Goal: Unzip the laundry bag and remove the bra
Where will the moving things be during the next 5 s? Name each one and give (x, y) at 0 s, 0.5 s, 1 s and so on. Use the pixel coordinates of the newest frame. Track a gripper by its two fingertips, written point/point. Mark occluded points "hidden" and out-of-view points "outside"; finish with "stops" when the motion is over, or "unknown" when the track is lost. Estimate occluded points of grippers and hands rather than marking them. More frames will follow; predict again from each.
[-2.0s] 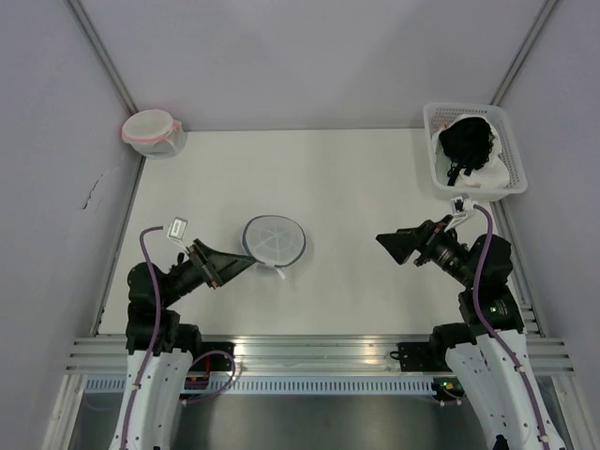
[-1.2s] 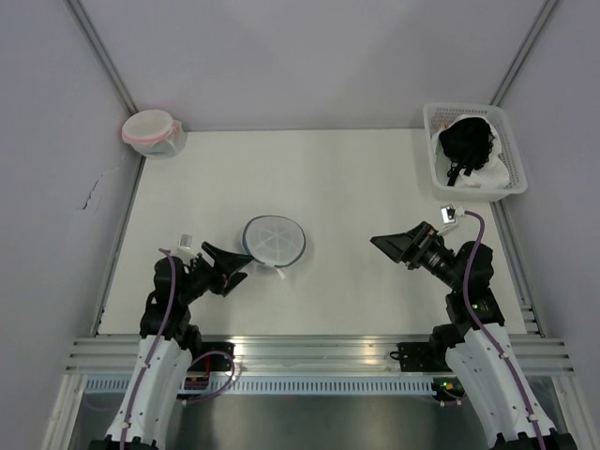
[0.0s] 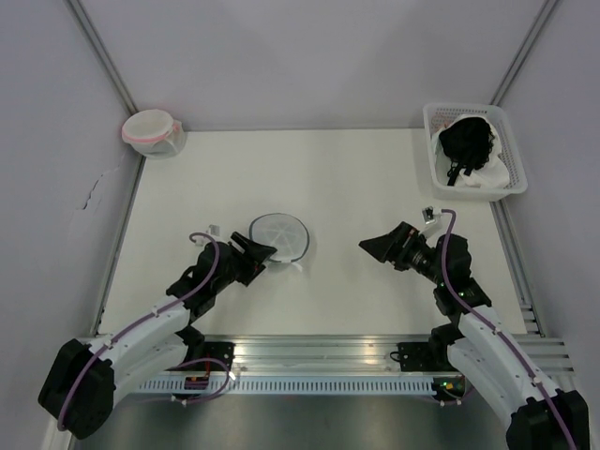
white mesh laundry bag with grey zipper: (279, 242) (279, 240) (288, 250) (291, 255) (290, 256) (290, 257) (290, 258) (292, 259) (297, 263) (310, 257) (323, 246)
robot's left gripper: (264, 264)/(274, 248) (273, 242)/(273, 242) (281, 243)/(281, 243) (284, 248)/(284, 248) (283, 250)/(283, 250) (283, 248)/(283, 248) (283, 250)/(283, 250) (281, 253)/(281, 253) (283, 273)/(283, 273) (300, 248)/(309, 241) (284, 254)/(294, 245)
robot's right gripper: (361, 243)/(375, 249) (343, 262)/(353, 262) (315, 269)/(327, 264) (307, 262)/(319, 256) (300, 270)/(312, 263) (308, 267)/(319, 262) (304, 266)/(312, 262) (308, 264)/(308, 264) (336, 265)/(336, 265) (357, 264)/(357, 264) (355, 269)/(355, 269)

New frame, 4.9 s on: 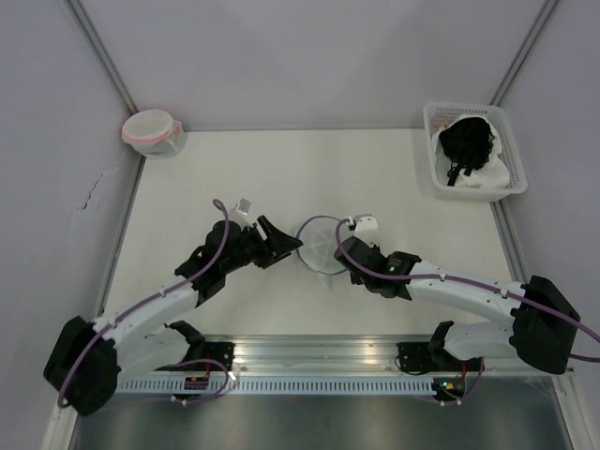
white mesh laundry bag with grey zipper: (324, 247) (313, 241) (311, 244) (314, 246) (322, 246) (333, 234) (328, 235) (330, 244) (334, 250) (324, 250) (328, 250)
robot's left gripper: (290, 250)/(301, 242) (277, 275)/(286, 262) (305, 276)/(314, 264) (309, 262)/(309, 262) (316, 259)/(316, 259) (307, 237)/(316, 230) (295, 253)/(308, 238) (309, 264)/(322, 247) (322, 245)/(325, 242) (311, 240)/(311, 240) (312, 249)/(312, 249)
robot's right gripper: (358, 267)/(358, 267) (319, 274)/(319, 274) (313, 276)/(313, 276) (329, 278)/(329, 278) (361, 256)/(361, 256) (372, 245)/(372, 245) (345, 261)/(345, 261) (329, 264)/(329, 264) (329, 266)/(329, 266) (355, 267)/(355, 267) (367, 246)/(367, 246)

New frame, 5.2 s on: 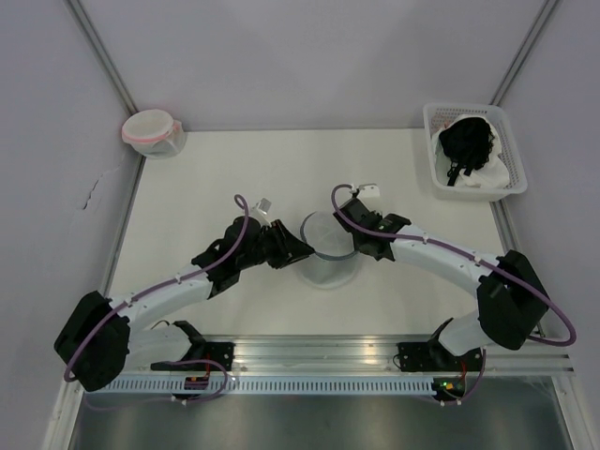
white mesh laundry bag with grey zipper: (329, 249) (338, 239) (340, 239) (340, 239) (342, 240) (347, 241) (351, 242) stops
robot's left gripper: (308, 253)/(313, 249) (274, 261)/(289, 251) (265, 273)/(280, 261) (260, 273)/(272, 262) (257, 275)/(270, 263) (259, 274)/(271, 262) (271, 251)/(288, 240) (318, 212)/(338, 211) (333, 228)/(340, 229) (317, 229)/(333, 231) (336, 222)/(352, 224)
robot's right gripper: (370, 239)/(370, 239) (372, 233)/(402, 231) (317, 228)/(348, 216) (306, 218)/(331, 206) (324, 214)/(324, 214) (342, 201)/(342, 201) (396, 221)/(396, 221) (395, 223)/(395, 223) (386, 223)/(386, 223) (392, 226)/(392, 226) (391, 226)/(391, 226)

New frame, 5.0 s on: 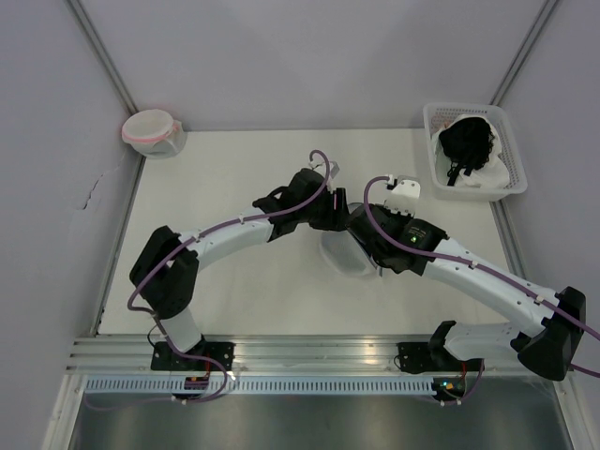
white mesh laundry bag with grey zipper: (352, 240) (353, 244) (338, 249) (324, 255) (325, 255) (328, 248) (330, 245) (326, 256) (320, 267) (316, 274) (314, 275)
black bra: hidden (351, 239) (332, 243) (318, 247) (316, 242) (323, 221) (359, 175) (398, 138) (436, 134) (465, 151) (468, 156)
robot's left gripper: (337, 222)/(353, 224) (333, 227)/(333, 227) (311, 237)/(311, 237) (302, 248)/(302, 248) (298, 252)/(298, 252) (298, 253)/(298, 253) (298, 257)/(298, 257) (296, 261)/(296, 261) (287, 267)/(287, 267) (281, 276)/(281, 276) (281, 275)/(281, 275)
robot's right gripper: (391, 226)/(391, 226) (398, 230)/(398, 230) (367, 236)/(397, 239) (320, 244)/(343, 239) (315, 244)/(315, 244) (344, 188)/(344, 188) (375, 155)/(375, 155) (411, 97)/(411, 97) (475, 89)/(475, 89) (504, 113)/(504, 113) (443, 122)/(466, 138)

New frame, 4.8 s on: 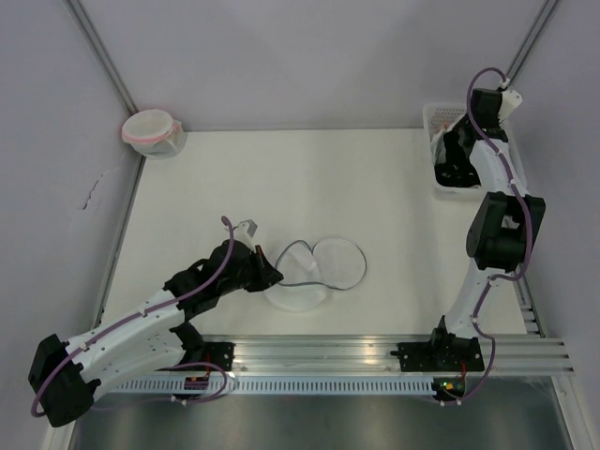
white mesh laundry bag with grey zipper: (316, 274) (312, 277) (311, 278) (311, 278) (310, 278) (309, 265) (308, 254) (310, 257) (321, 253) (330, 254) (330, 254)
robot's left gripper: (281, 276)/(281, 276) (280, 273)/(280, 273) (277, 276)/(277, 276) (278, 276)/(278, 276) (278, 275)/(278, 275) (281, 273)/(281, 273) (305, 244)/(305, 244) (284, 242)/(306, 235) (253, 243)/(270, 235) (246, 257)/(263, 247) (250, 263)/(268, 256)
robot's right gripper: (466, 126)/(474, 133) (426, 107)/(455, 122) (370, 237)/(392, 247) (353, 270)/(370, 280) (349, 277)/(355, 281) (353, 252)/(353, 252) (323, 241)/(323, 241) (346, 232)/(346, 232) (362, 217)/(362, 217) (311, 271)/(325, 253) (332, 241)/(365, 230)

